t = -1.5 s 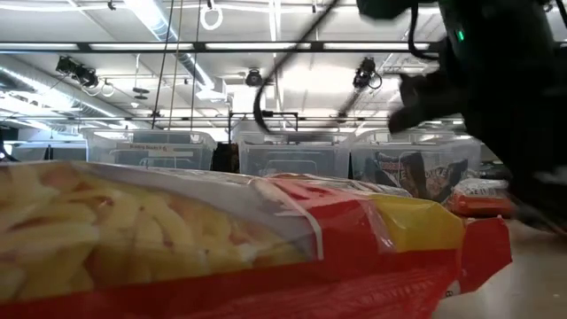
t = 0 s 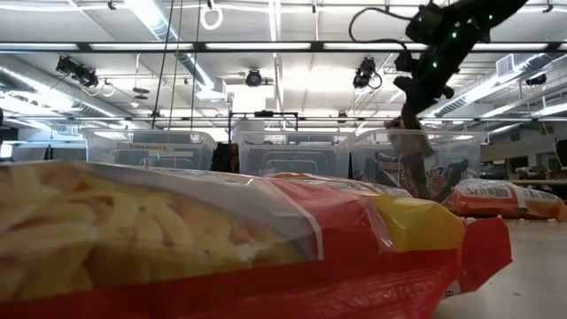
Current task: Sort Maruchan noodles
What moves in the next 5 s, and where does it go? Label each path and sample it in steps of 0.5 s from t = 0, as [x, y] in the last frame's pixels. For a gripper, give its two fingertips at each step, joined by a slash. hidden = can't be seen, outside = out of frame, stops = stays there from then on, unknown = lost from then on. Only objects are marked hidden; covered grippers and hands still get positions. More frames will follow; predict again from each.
dark brown snack packet: [412, 155] [422, 172] [423, 175] [423, 175] [425, 176] [426, 176] [430, 174] stops
robot's left gripper: outside outside [247, 5]/outside [244, 13]/outside [240, 17]/[245, 5] [234, 24]/[238, 12] [235, 22]/[238, 10] [234, 19]/[237, 4] [218, 24]/[221, 7] [218, 14]/outside [219, 11]/outside
robot's right gripper: [401, 121]/[402, 121] [411, 152]/[411, 152] [425, 161]/[426, 161] [428, 144]/[436, 145] [448, 163]/[454, 162] [450, 174]/[455, 173] [455, 153]/[455, 153] [450, 146]/[451, 145] [401, 131]/[405, 132] [374, 141]/[373, 142] [382, 159]/[378, 159]

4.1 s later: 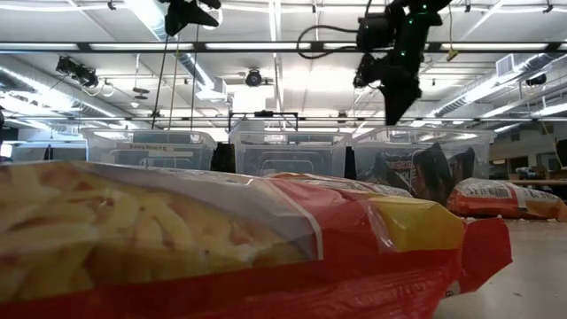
robot's left gripper: [218, 23]/[221, 6] [218, 11]/outside [220, 10]/outside [223, 6]/outside [222, 6]/outside [222, 6]/outside [224, 2]/outside outside outside outside outside
robot's right gripper: [387, 126]/[391, 128] [374, 140]/[372, 142] [383, 160]/[379, 160] [383, 173]/[380, 175] [382, 169]/[382, 169] [395, 153]/[395, 153] [384, 104]/[384, 106] [350, 86]/[349, 92] [284, 154]/[290, 158] [360, 191]/[360, 187] [261, 159]/[270, 162]

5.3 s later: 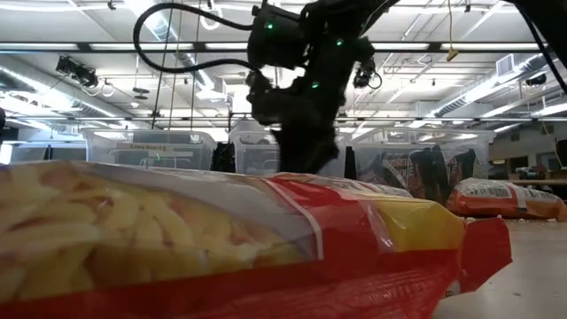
orange-red Maruchan noodle packet: [315, 192] [321, 192] [325, 193] [343, 194] [349, 193] [345, 190] [320, 171] [286, 143] [258, 125] [260, 146] [270, 147]
red and white noodle packet: [341, 206] [356, 207] [357, 207] [362, 207] [363, 207] [366, 208] stops
robot's right gripper: [280, 196]/[289, 199] [327, 184]/[332, 183] [257, 192]/[268, 191] [325, 176]/[329, 180] [335, 184]/[361, 182] [318, 207]/[333, 207] [262, 142]/[262, 143] [250, 63]/[250, 63] [251, 106]/[251, 106] [246, 114]/[246, 114] [258, 125]/[258, 125]

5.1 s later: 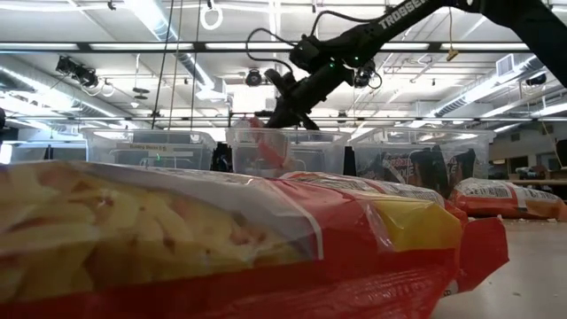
dark brown snack packet: [428, 175] [431, 175] [435, 175] [439, 175] [440, 176] stops
clear plastic bin with dark packets: [423, 167] [426, 168] [430, 168] [433, 168] [436, 168] [440, 168] stops
clear plastic bin: [287, 167] [295, 167] [302, 167] [310, 167] [313, 167] [316, 167] stops
orange-red Maruchan noodle packet: [272, 147] [296, 154] [320, 161] [344, 168] [337, 173] [331, 178] [325, 184] [319, 190] [318, 190] [315, 190] [312, 190]
robot's right gripper: [262, 128]/[262, 128] [278, 118]/[278, 118] [314, 147]/[314, 147] [343, 157]/[343, 157] [345, 166]/[347, 165] [341, 161]/[349, 160] [304, 151]/[314, 154] [291, 161]/[302, 164] [292, 175]/[303, 179] [306, 187]/[321, 188] [309, 202]/[320, 202]

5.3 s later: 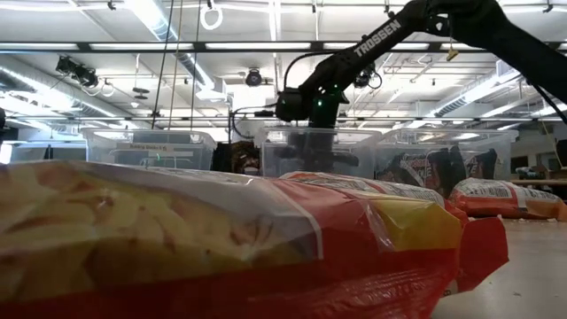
orange-red Maruchan noodle packet: [310, 190] [279, 163] [273, 175] stops
orange Maruchan noodle packet: [505, 198] [505, 198] [505, 198] [505, 198] [505, 198] [505, 199] [505, 200] [476, 192] [404, 173] [332, 153] [289, 147]
robot's right gripper: [307, 194]/[308, 194] [273, 141]/[273, 141] [278, 164]/[280, 165] [273, 130]/[280, 134] [378, 86]/[386, 86] [452, 157]/[483, 144] [444, 191]/[478, 181] [457, 197]/[462, 196] [322, 90]/[322, 90] [283, 103]/[283, 103] [289, 133]/[289, 133]

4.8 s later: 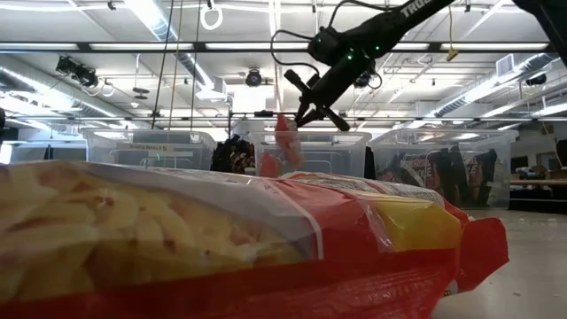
orange Maruchan noodle packet: [289, 142] [290, 156] [291, 170] [293, 175] stops
red and white noodle packet: [370, 208] [370, 208] [370, 208] [370, 208] [370, 208] [370, 208] [370, 208] [341, 206] [312, 204] [302, 202] [298, 205]
red and yellow noodle packet: [226, 244] [226, 244] [226, 244] [226, 244] [226, 244] [226, 244] [226, 244] [226, 244] [226, 244] [232, 246] [241, 248]
robot's left gripper: outside outside outside outside [122, 1]/outside [65, 25]/outside [56, 27]/outside [44, 39]/[5, 4] [56, 44]/[26, 16] [65, 27]/outside [75, 20]/outside
robot's right gripper: [288, 128]/[288, 128] [288, 146]/[288, 146] [289, 157]/[291, 159] [287, 135]/[294, 141] [282, 76]/[289, 83] [254, 9]/[261, 22] outside/[339, 45] [413, 203]/[417, 201] [272, 124]/[283, 134] [350, 188]/[361, 195] [335, 162]/[345, 160]

